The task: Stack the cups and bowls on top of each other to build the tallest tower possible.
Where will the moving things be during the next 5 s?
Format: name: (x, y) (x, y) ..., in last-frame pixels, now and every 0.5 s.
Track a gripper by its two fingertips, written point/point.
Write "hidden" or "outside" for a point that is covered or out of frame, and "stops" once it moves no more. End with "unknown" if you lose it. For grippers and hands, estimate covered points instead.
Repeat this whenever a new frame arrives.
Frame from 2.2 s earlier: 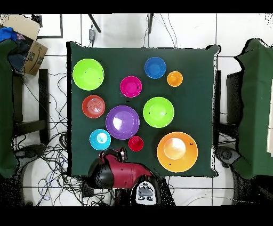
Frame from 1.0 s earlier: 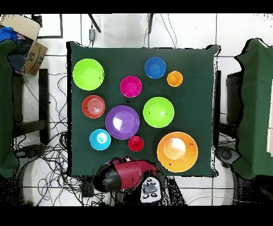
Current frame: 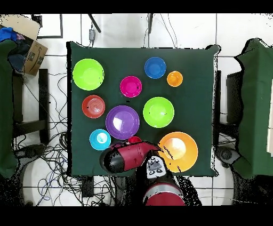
gripper: (120, 146)/(127, 142) (117, 141)/(124, 138) (116, 142)/(122, 138) (118, 144)/(125, 141) (120, 146)/(127, 142) (126, 146)/(133, 143) (129, 147)/(137, 144) (129, 149)/(136, 146) (128, 151)/(135, 147) (124, 150)/(131, 146) (121, 148)/(128, 144)

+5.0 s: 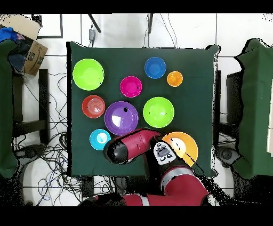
small red cup: hidden (148, 153) (149, 152) (150, 152) (152, 153) (157, 156) (159, 159) (160, 160) stops
gripper: (121, 148)/(128, 144) (123, 144)/(129, 140) (128, 138)/(135, 134) (134, 137)/(141, 134) (145, 142)/(152, 139) (148, 149)/(155, 146) (147, 154)/(153, 151) (146, 156)/(153, 153) (146, 157)/(153, 154) (149, 155)/(149, 155) (149, 156)/(149, 156)

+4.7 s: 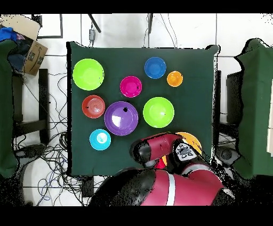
small red cup: (159, 162) (158, 161) (157, 158) (155, 154) (152, 152) (146, 152) hidden hidden (132, 131) (146, 133) (144, 135)
gripper: (149, 156)/(149, 156) (148, 155)/(148, 155) (146, 151)/(146, 151) (145, 147)/(145, 147) (142, 144)/(142, 144) (136, 146)/(136, 146) (130, 144)/(130, 144) (122, 134)/(122, 134) (126, 130)/(126, 130) (139, 133)/(139, 133) (136, 136)/(136, 136)

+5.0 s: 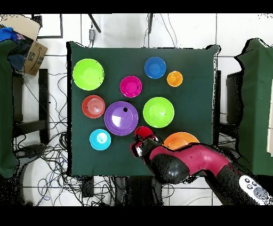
small red cup: (144, 135) (139, 133) (138, 134) (142, 139) (142, 142) (139, 144) (139, 146) (139, 147) (139, 147) (138, 146) (137, 143)
gripper: (136, 136)/(136, 136) (131, 135)/(131, 135) (130, 138)/(130, 138) (136, 142)/(136, 142) (134, 145)/(134, 145) (132, 147)/(132, 147) (131, 149)/(131, 149) (131, 149)/(131, 149) (131, 150)/(131, 150) (131, 149)/(131, 149) (129, 145)/(129, 145)

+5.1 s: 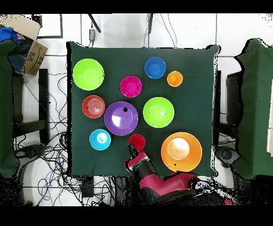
small red cup: (137, 142) (139, 136) (140, 129) (137, 125) (137, 121) (140, 121) (140, 123) (140, 124) stops
purple bowl: (121, 118) (121, 118) (120, 118) (118, 116) stops
gripper: (129, 145)/(129, 145) (132, 139)/(132, 139) (132, 132)/(132, 132) (130, 127)/(130, 127) (130, 124)/(130, 124) (133, 124)/(133, 124) (133, 126)/(133, 126) (133, 127)/(133, 127) (134, 127)/(134, 127) stops

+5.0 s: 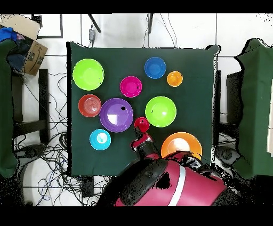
small red cup: (142, 125) (143, 128) (143, 132) (141, 133) (141, 134) (140, 135) (142, 136) (140, 138) stops
gripper: (135, 128)/(135, 128) (137, 131)/(137, 131) (137, 135)/(137, 135) (135, 139)/(135, 139) (136, 139)/(136, 139) (133, 138)/(133, 138) (135, 138)/(135, 138) (134, 142)/(134, 142) stops

